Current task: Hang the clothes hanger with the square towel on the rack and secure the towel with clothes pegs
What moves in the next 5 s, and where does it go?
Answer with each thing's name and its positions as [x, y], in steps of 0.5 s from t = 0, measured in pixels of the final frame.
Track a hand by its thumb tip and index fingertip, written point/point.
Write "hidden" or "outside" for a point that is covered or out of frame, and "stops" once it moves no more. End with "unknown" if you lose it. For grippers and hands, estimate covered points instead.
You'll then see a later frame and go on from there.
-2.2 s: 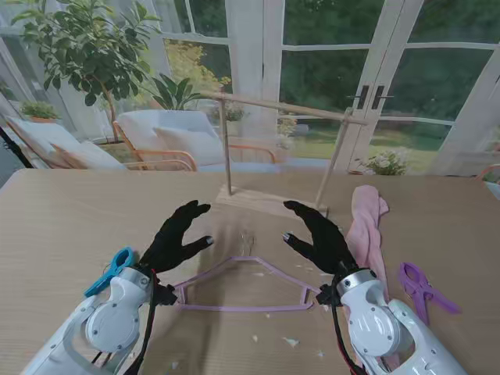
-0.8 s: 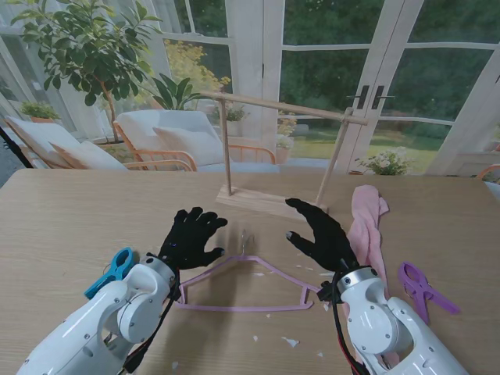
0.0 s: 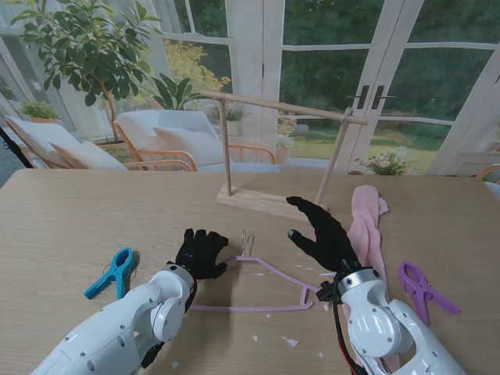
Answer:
purple clothes hanger: [245, 283] [243, 282] [241, 281] [239, 279] [242, 271] [244, 264] [244, 263] [242, 264] [238, 265] [237, 252] [227, 246]
left black robot hand: [225, 266]/[227, 241] [224, 262]/[224, 243] [222, 258]/[222, 245] [222, 254]/[221, 246] [227, 252]/[226, 242] [231, 252]/[230, 241] [229, 252]/[230, 241] [230, 250]/[231, 239] [233, 251]/[232, 238] [229, 247]/[230, 235] [221, 241]/[223, 229]

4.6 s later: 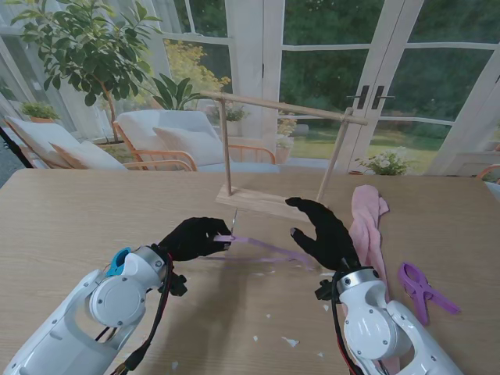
purple clothes hanger: [237, 248] [223, 245] [218, 241] [213, 237] [212, 237] [212, 236] [212, 235] [211, 234] [210, 233] [214, 225] [230, 221]
pink square towel: [369, 285] [369, 285] [369, 285] [369, 285] [369, 285] [369, 286] [368, 288] [367, 288] [363, 287] [355, 285] [334, 284]
left black robot hand: [227, 246]/[230, 234] [219, 240]/[221, 227] [212, 234]/[212, 221] [206, 229]/[205, 216] [205, 229]/[205, 216] [204, 228]/[204, 215] [204, 227]/[203, 214] [203, 227]/[203, 214] [203, 225]/[202, 212] [206, 216]/[205, 204] [223, 212]/[221, 200]
right black robot hand: [292, 230]/[286, 201] [299, 230]/[292, 202] [327, 229]/[331, 206] [342, 228]/[360, 207] [347, 231]/[370, 212] [350, 235]/[367, 216] [352, 239]/[363, 220] [350, 232]/[355, 210] [350, 223]/[350, 201] [352, 224]/[345, 205] [326, 226]/[317, 206]

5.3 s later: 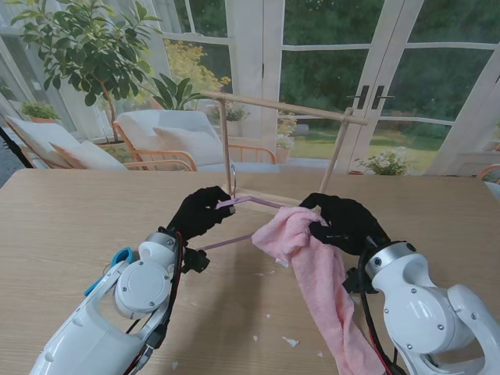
purple clothes hanger: [238, 219] [251, 219] [256, 216] [261, 216] [263, 217] [260, 213] [260, 211] [258, 208] [256, 207] [255, 210] [260, 216]
pink square towel: [323, 283] [303, 277] [295, 276] [293, 282] [293, 285] [287, 291] [285, 292] [284, 289] [281, 284] [283, 279] [281, 267]
left black robot hand: [233, 209]/[230, 198] [246, 206]/[241, 195] [254, 204]/[248, 194] [259, 207]/[254, 196] [262, 208]/[256, 198] [261, 207]/[254, 197] [259, 204]/[252, 194] [257, 201]/[250, 191] [255, 199]/[248, 189] [254, 201]/[248, 191] [258, 205]/[252, 195]
right black robot hand: [312, 227]/[301, 206] [293, 214]/[284, 193] [284, 211]/[280, 189] [274, 221]/[272, 202] [261, 226]/[269, 205] [266, 228]/[280, 202] [280, 259]/[296, 226] [275, 264]/[294, 234] [270, 255]/[284, 236] [271, 237]/[279, 215] [267, 210]/[277, 189]

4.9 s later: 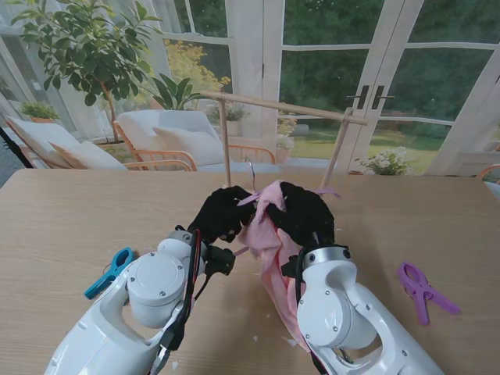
purple clothes hanger: [259, 216] [260, 214] [259, 212] [257, 199] [258, 192] [259, 193] [259, 199] [259, 200] [259, 196] [259, 187] [252, 172]
pink square towel: [281, 266] [279, 272] [277, 281] [275, 273] [273, 265] [273, 256] [273, 238] [269, 235] [266, 242] [263, 249] [253, 257]
left black robot hand: [258, 205]/[252, 195] [259, 205]/[252, 195] [256, 203]/[250, 193] [255, 189]/[248, 179] [256, 181]/[249, 171] [255, 180]/[249, 169] [255, 184]/[249, 174] [255, 184]/[249, 174] [255, 180]/[249, 169] [255, 171]/[249, 161] [246, 156]/[240, 146]
right black robot hand: [269, 208]/[278, 186] [259, 223]/[271, 204] [257, 221]/[278, 194] [280, 242]/[295, 212] [276, 250]/[288, 228] [274, 236]/[285, 215] [270, 209]/[282, 186] [269, 201]/[278, 178] [267, 207]/[276, 183] [262, 219]/[272, 191] [259, 260]/[271, 233]

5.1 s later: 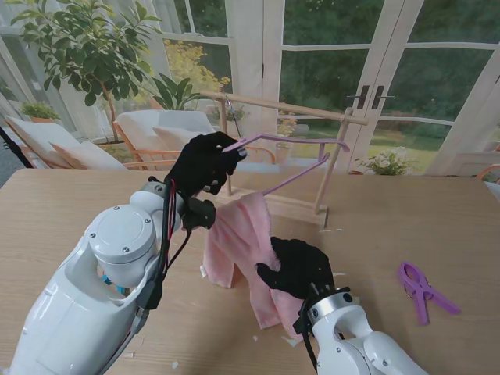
purple clothes hanger: [250, 170] [254, 170] [257, 168] [254, 165] [251, 173] [245, 182] [242, 177] [246, 164] [260, 160] [268, 166] [277, 171]
pink square towel: [252, 258] [244, 257] [242, 256] [243, 255] [246, 253] [273, 237] [270, 241] [272, 230] [277, 227] [283, 230] [288, 234]
left black robot hand: [244, 153]/[238, 143] [248, 154]/[243, 142] [251, 152]/[246, 140] [248, 147]/[244, 135] [247, 158]/[242, 145] [239, 169]/[236, 155] [235, 162]/[232, 148] [240, 148]/[236, 134] [254, 144]/[250, 130] [262, 149]/[258, 137] [271, 155]/[266, 143]
right black robot hand: [259, 267]/[271, 241] [263, 249]/[273, 222] [262, 235]/[270, 219] [266, 232]/[272, 218] [273, 217]/[274, 201] [313, 189]/[318, 176] [318, 207]/[325, 195] [305, 218]/[315, 196] [283, 233]/[276, 208] [272, 226]/[265, 207] [260, 218]/[254, 205]

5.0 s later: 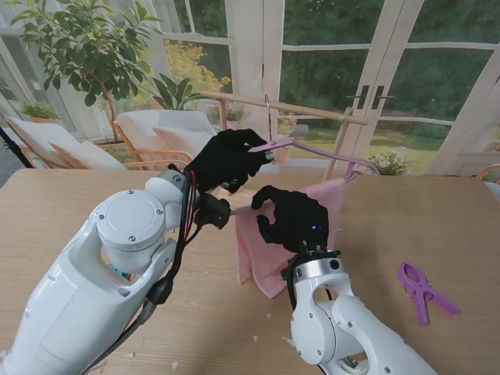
purple clothes hanger: [277, 171] [278, 172] [279, 172] [277, 169] [264, 162] [259, 157] [258, 155] [257, 156] [255, 158] [253, 153] [259, 159]
pink square towel: [288, 234] [283, 236] [277, 239] [270, 239] [262, 234] [257, 230] [258, 230] [259, 231] [261, 230] [249, 222] [253, 228]
left black robot hand: [271, 155]/[266, 143] [273, 156]/[269, 143] [276, 156]/[271, 144] [273, 154]/[268, 140] [259, 145]/[255, 133] [252, 139]/[248, 127] [251, 139]/[247, 126] [250, 139]/[246, 126] [247, 140]/[243, 127] [246, 137]/[242, 124] [253, 141]/[249, 128]
right black robot hand: [260, 218]/[254, 205] [249, 219]/[244, 205] [238, 221]/[234, 204] [230, 221]/[230, 198] [262, 210]/[267, 183] [300, 207]/[305, 187] [304, 210]/[312, 193] [303, 206]/[313, 195] [314, 193]/[323, 181] [312, 204]/[329, 181] [316, 202]/[330, 175]

